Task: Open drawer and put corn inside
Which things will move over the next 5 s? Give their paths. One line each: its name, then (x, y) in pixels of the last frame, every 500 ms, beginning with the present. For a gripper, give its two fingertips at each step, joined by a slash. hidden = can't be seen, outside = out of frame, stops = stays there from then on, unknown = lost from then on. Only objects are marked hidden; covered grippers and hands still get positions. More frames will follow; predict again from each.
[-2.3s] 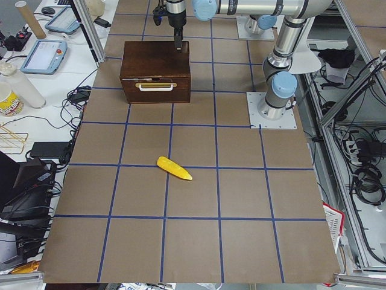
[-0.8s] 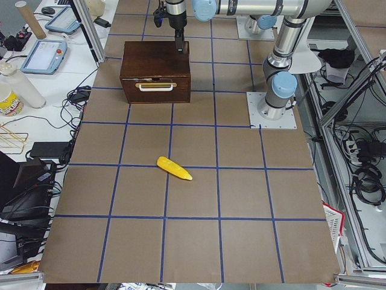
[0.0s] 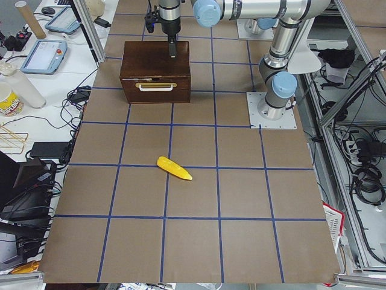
robot's left gripper: (174, 60)/(174, 47) (164, 83)/(165, 67) (153, 100)/(156, 83) (151, 104)/(153, 88) (150, 103)/(152, 86) (150, 103)/(153, 87) (152, 105)/(154, 89) (151, 107)/(154, 91) (149, 108)/(153, 92) (148, 110)/(152, 94) (148, 113)/(152, 97)

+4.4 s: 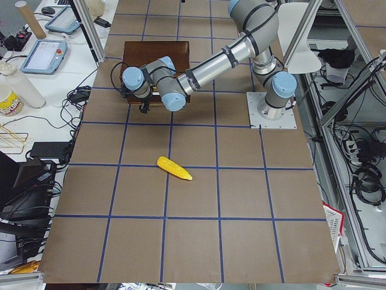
wooden drawer with white handle: (156, 85) (156, 87) (156, 90) (156, 92) (156, 94) (156, 97) stops
robot's left gripper: (148, 109)/(152, 94) (148, 112)/(152, 96) (148, 115)/(152, 99) (147, 118)/(152, 102) (146, 121)/(151, 105) (147, 126)/(152, 110) (147, 128)/(152, 112) (146, 130)/(152, 114) (146, 127)/(152, 110) (150, 142)/(156, 124) (155, 158)/(163, 141)

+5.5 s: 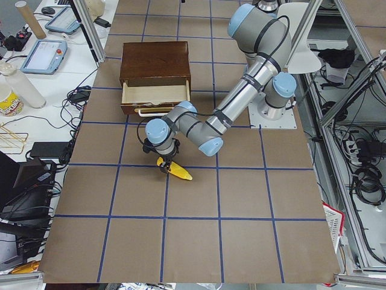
yellow corn cob: (174, 169) (174, 169) (174, 169) (167, 163) (155, 152) (148, 129) (144, 96) (146, 93) (148, 92) (150, 91) (151, 93)
robot's left gripper: (169, 170)/(177, 153) (174, 174)/(181, 159) (175, 176)/(180, 165) (169, 173)/(172, 167) (155, 161)/(159, 155) (150, 134)/(152, 129) (148, 101)/(149, 97) (150, 89)/(150, 84) (153, 93)/(152, 89) (155, 95)/(154, 91) (155, 98)/(154, 88)

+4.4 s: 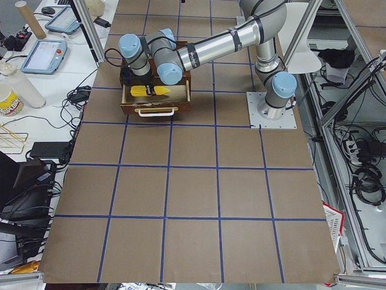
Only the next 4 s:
robot's left gripper: (154, 95)/(154, 91) (155, 97)/(154, 90) (155, 95)/(153, 80) (151, 78)/(149, 62) (159, 53)/(160, 39) (172, 54)/(172, 41) (179, 56)/(180, 44) stops

